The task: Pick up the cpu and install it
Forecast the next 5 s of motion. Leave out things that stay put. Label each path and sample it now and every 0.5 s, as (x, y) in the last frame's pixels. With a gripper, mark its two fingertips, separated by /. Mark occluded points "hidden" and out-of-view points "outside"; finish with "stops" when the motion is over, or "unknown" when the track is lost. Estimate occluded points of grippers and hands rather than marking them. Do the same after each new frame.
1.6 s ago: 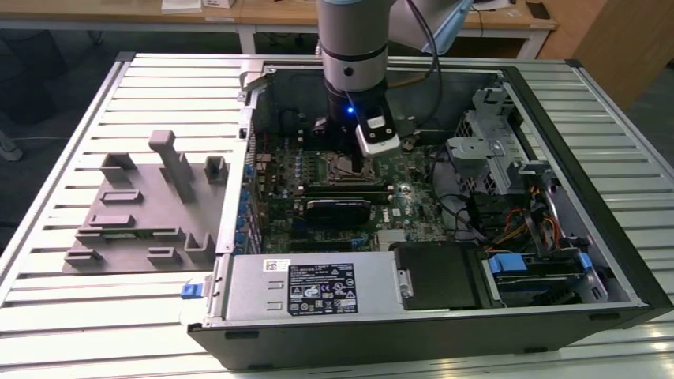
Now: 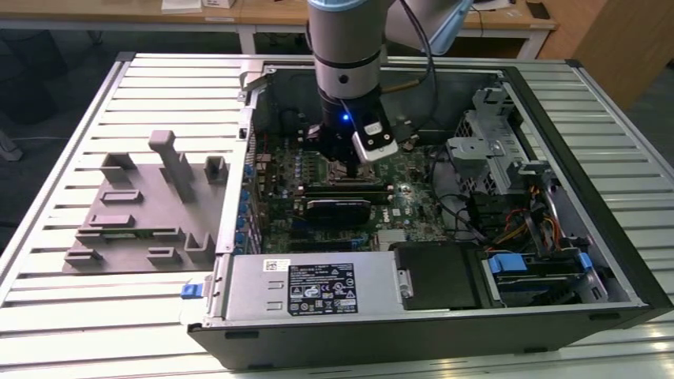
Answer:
gripper: (354, 174)/(353, 174) (348, 176)/(348, 176) (348, 177)/(347, 177) (345, 178)/(344, 178) (342, 179)/(341, 179) stops

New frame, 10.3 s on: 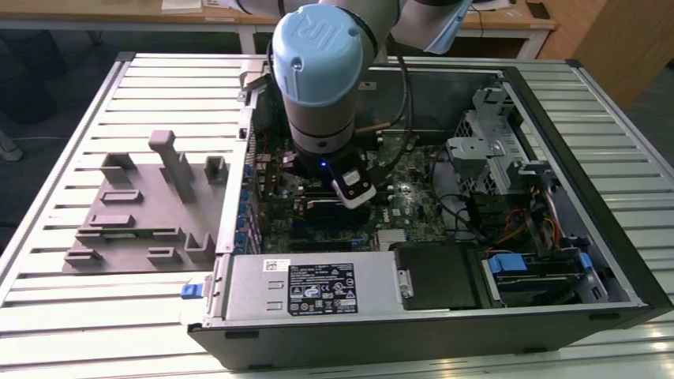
gripper: (326, 182)/(326, 182) (327, 178)/(326, 178) (327, 173)/(327, 173) (327, 169)/(327, 169) (328, 169)/(328, 169) (328, 166)/(328, 166) (330, 165)/(330, 165) (334, 166)/(334, 166) (338, 164)/(338, 164) (343, 163)/(342, 163) (348, 162)/(348, 162)

